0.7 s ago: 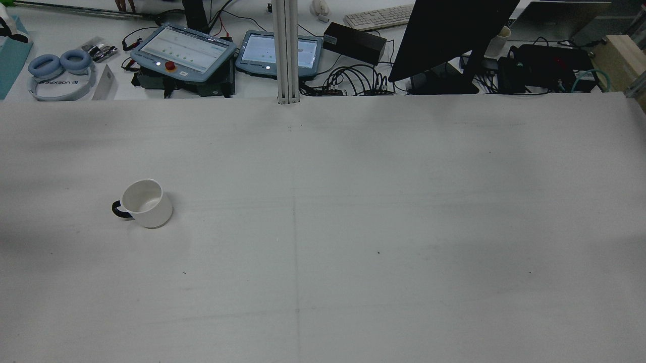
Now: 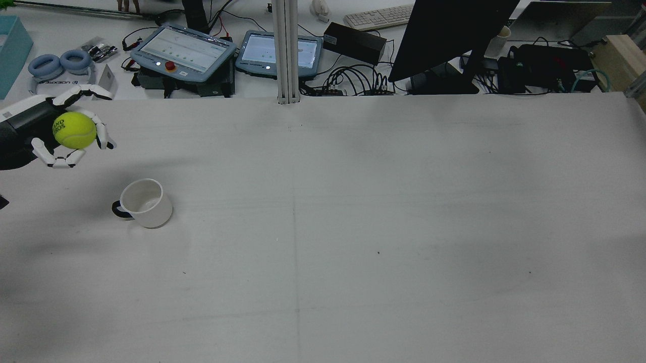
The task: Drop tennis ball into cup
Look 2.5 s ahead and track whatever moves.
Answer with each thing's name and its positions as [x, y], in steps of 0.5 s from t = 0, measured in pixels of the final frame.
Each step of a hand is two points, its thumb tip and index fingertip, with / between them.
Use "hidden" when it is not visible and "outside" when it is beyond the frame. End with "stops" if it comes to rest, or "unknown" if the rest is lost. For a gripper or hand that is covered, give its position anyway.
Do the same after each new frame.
yellow tennis ball: [75, 130] [99, 153] [115, 169] [127, 182] [137, 194] [145, 205]
robot hand: [84, 151]/[101, 147] [106, 172]/[124, 168] [113, 173]/[134, 164] [92, 146]/[112, 143] [58, 107]/[76, 114] [29, 74]/[45, 90]

